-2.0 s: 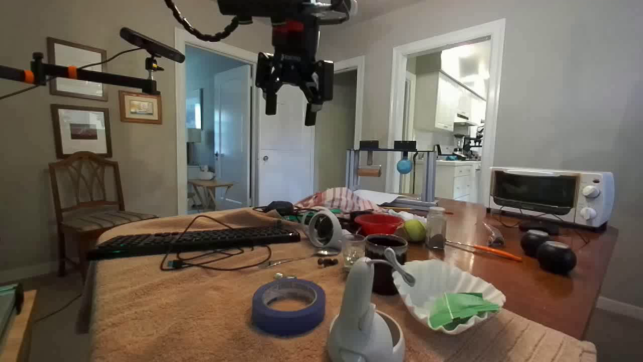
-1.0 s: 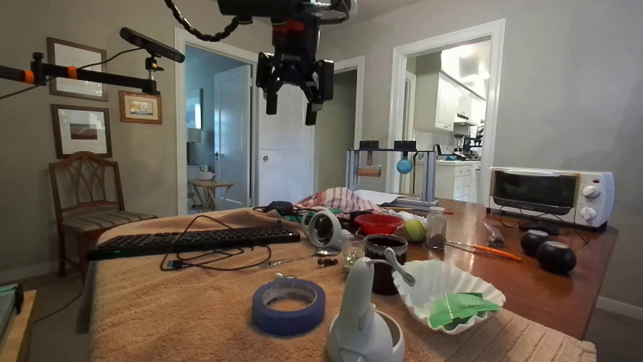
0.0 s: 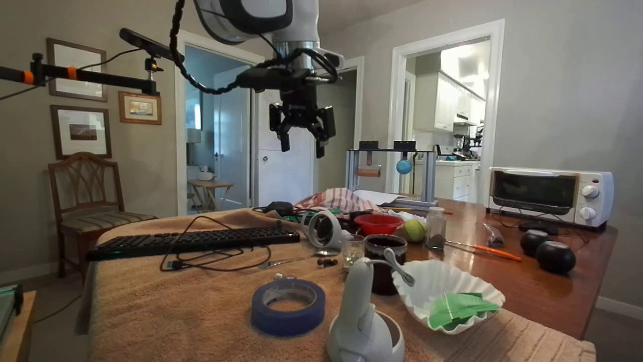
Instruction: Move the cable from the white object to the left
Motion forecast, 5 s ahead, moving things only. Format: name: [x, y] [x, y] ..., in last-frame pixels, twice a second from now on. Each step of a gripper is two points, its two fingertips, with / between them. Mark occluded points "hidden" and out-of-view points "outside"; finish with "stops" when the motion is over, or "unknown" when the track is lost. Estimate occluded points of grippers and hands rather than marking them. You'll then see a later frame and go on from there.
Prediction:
gripper: [320, 156]/[287, 150] [332, 171]/[295, 170] [335, 176]/[297, 177] [327, 177]/[290, 179] [309, 179]/[277, 183] [310, 188]/[288, 198] [312, 195]/[293, 207] [311, 196]/[293, 208] [311, 202]/[295, 213] [308, 210]/[300, 216] [306, 212]/[304, 213]

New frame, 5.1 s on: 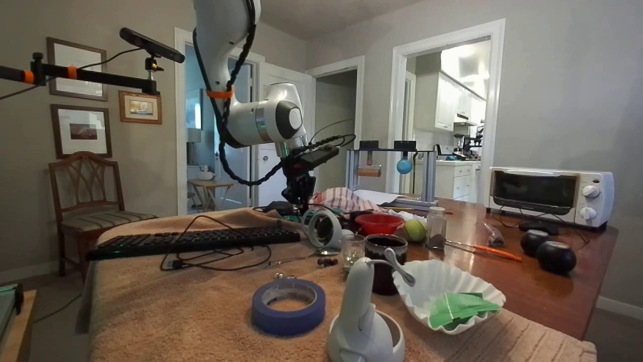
black cable: [323, 214] [323, 208] [320, 203] [316, 198] [311, 198] [303, 206] [298, 210] stops
gripper: [306, 212]/[305, 213] [307, 202]/[306, 203] [299, 185]/[297, 186] [283, 171]/[282, 172] [269, 181]/[268, 182] [254, 196]/[252, 197] [247, 205]/[246, 206] [245, 219]/[244, 220] [249, 213]/[248, 214] [253, 206]/[252, 208] [257, 215]/[252, 220]

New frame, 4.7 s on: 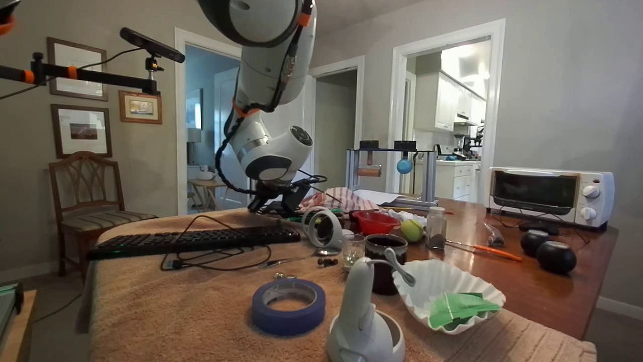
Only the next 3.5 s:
gripper: [254, 211]/[253, 213] [259, 209]/[251, 218] [268, 187]/[255, 203] [282, 170]/[272, 187] [300, 151]/[293, 170] [303, 154]/[302, 170] [296, 155]/[299, 160] [281, 144]/[292, 137]

